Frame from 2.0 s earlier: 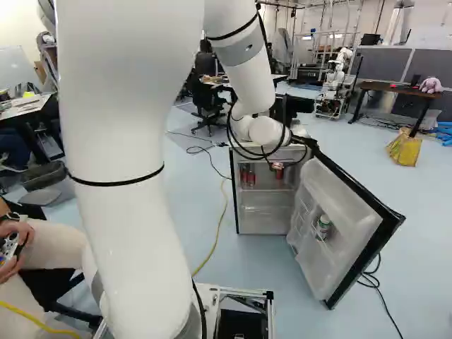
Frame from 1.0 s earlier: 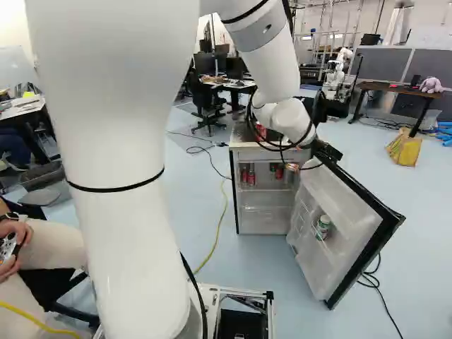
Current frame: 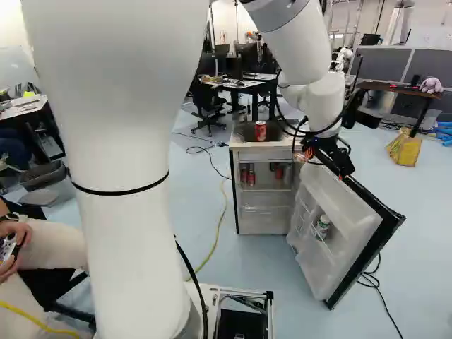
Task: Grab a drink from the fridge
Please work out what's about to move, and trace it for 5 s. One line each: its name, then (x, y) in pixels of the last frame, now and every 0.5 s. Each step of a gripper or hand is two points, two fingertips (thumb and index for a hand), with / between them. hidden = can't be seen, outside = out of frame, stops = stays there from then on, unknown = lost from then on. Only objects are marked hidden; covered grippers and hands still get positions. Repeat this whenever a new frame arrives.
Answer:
black mini fridge door: (338, 227) (338, 227) (338, 227) (338, 227) (338, 227) (338, 227) (338, 227) (338, 227) (338, 227) (338, 227) (326, 229)
robot gripper: (308, 155)/(340, 179) (308, 160)/(337, 185) (316, 154)/(347, 182) (324, 149)/(357, 179) (333, 146)/(366, 177) (341, 147)/(374, 177) (350, 148)/(381, 177) (348, 158)/(378, 186) (346, 167)/(374, 194) (343, 168)/(371, 195) (336, 170)/(364, 199)

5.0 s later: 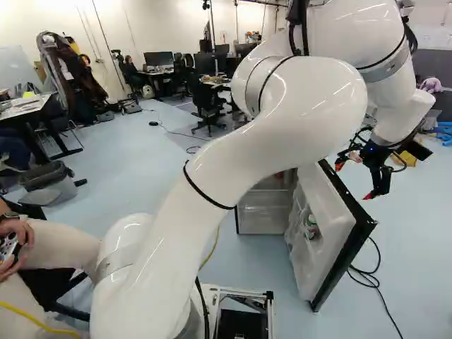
black mini fridge door: (326, 229) (315, 226) (305, 224) (295, 222) (289, 218) (284, 215) (280, 212) (277, 209) (274, 206) (272, 202) (272, 200)
robot gripper: (336, 170)/(364, 199) (330, 171)/(357, 200) (323, 173)/(350, 201) (317, 174)/(343, 202) (308, 174)/(334, 201) (300, 173)/(325, 201) (291, 174)/(315, 200) (282, 172)/(306, 197) (273, 170)/(296, 193) (267, 171)/(290, 194) (268, 178)/(294, 200)

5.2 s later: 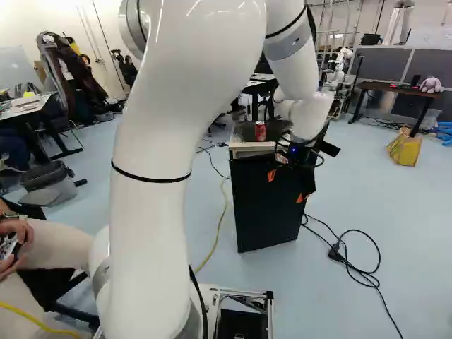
robot gripper: (270, 181)/(297, 203) (275, 189)/(310, 203) (276, 189)/(314, 193) (271, 184)/(308, 179) (270, 188)/(305, 184) (269, 190)/(302, 186) (267, 188)/(299, 183) (266, 184)/(297, 179) (265, 182)/(295, 177) (263, 180)/(293, 175) (262, 179)/(290, 174)

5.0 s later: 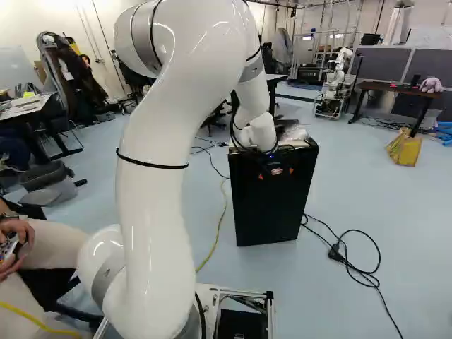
robot gripper: (262, 179)/(290, 174) (260, 178)/(288, 172) (259, 177)/(286, 170) (258, 176)/(285, 169) (257, 175)/(285, 169) (257, 174)/(284, 168) (255, 176)/(283, 170) (251, 180)/(281, 175) (247, 180)/(277, 176) (240, 171)/(273, 168) (234, 163)/(268, 160)

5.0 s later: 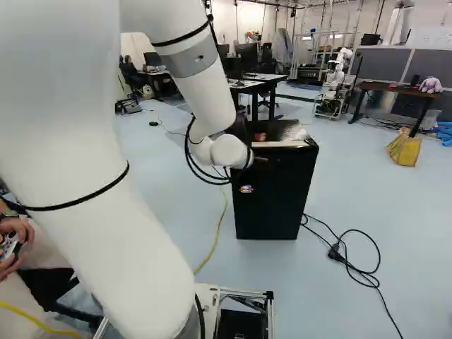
robot gripper: (234, 163)/(268, 160) (237, 155)/(272, 153) (239, 147)/(275, 146) (242, 143)/(276, 143) (244, 140)/(276, 140) (245, 138)/(276, 138) (246, 136)/(275, 136) (247, 134)/(274, 133) (247, 132)/(274, 131) (250, 131)/(273, 130) (256, 131)/(268, 131)

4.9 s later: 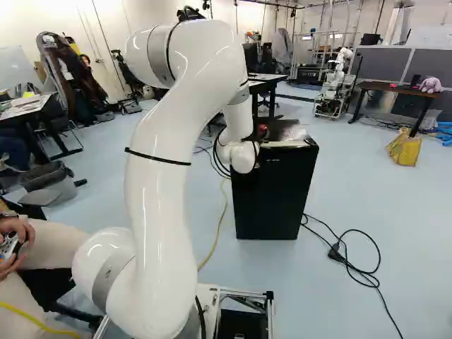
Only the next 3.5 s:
red soda can: (262, 131) (262, 128) (262, 124) (260, 123) (254, 123) (243, 125) (230, 133) (217, 145)
robot gripper: (256, 131)/(268, 131) (256, 129)/(268, 128) (256, 125)/(269, 124) (254, 124)/(267, 123) (248, 124)/(261, 124) (237, 126)/(251, 126) (223, 135)/(238, 135) (210, 146)/(226, 146)
hand on the left: (14, 254)/(25, 254) (16, 255)/(21, 257) (13, 256)/(20, 259) (10, 259)/(19, 263) (11, 263)/(21, 267) (16, 258)/(27, 262) outside outside
hand on the right: (2, 239)/(21, 242) (2, 239)/(21, 242) (2, 238)/(23, 240) (2, 238)/(27, 236) outside (32, 244)/(59, 232) outside outside

